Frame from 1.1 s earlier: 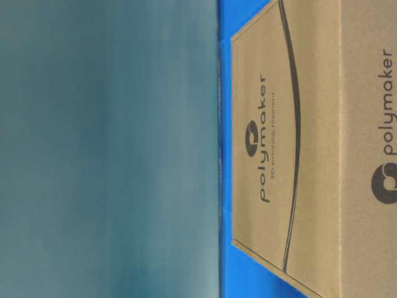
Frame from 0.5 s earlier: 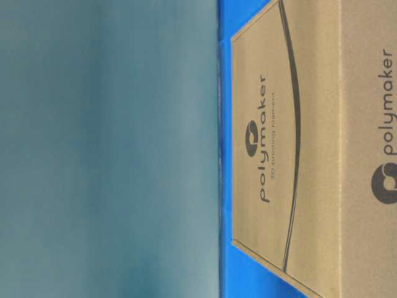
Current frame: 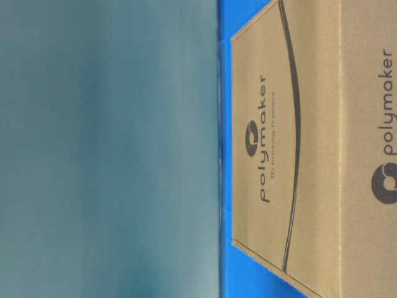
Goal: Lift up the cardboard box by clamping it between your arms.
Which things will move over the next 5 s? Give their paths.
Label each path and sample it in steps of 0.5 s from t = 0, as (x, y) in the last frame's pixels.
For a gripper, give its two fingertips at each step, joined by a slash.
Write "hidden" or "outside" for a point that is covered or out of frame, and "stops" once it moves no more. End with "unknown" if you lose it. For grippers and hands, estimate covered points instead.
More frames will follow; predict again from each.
brown Polymaker cardboard box: (329, 145) (329, 145) (329, 145) (329, 143) (327, 144) (274, 143) (187, 140) (100, 137) (8, 137) (26, 140) (167, 144)
left gripper: outside outside outside (298, 278)/(313, 292) (297, 271)/(312, 286) (251, 270)/(263, 286) (178, 268)/(185, 286) (105, 266)/(109, 286) outside outside (156, 268)/(162, 290)
right gripper: outside outside outside (300, 7)/(314, 0) (299, 16)/(313, 1) outside outside outside outside outside (158, 13)/(164, 0)

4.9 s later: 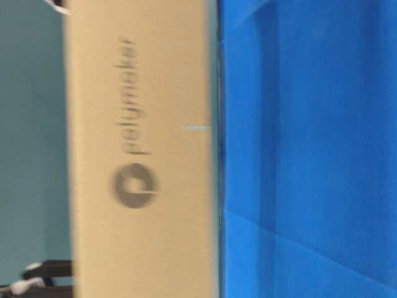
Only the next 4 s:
brown Polymaker cardboard box: (144, 143) (250, 145) (306, 146) (323, 147) (328, 147) stops
left gripper: (136, 268)/(141, 291) (223, 266)/(235, 286) (276, 268)/(290, 284) (293, 272)/(308, 287) (299, 280)/(313, 293) (300, 288)/(314, 297) outside outside outside
right gripper: (140, 12)/(144, 0) (224, 15)/(235, 0) (278, 17)/(291, 0) (297, 19)/(311, 2) (301, 11)/(315, 2) (301, 0)/(315, 0) outside outside outside

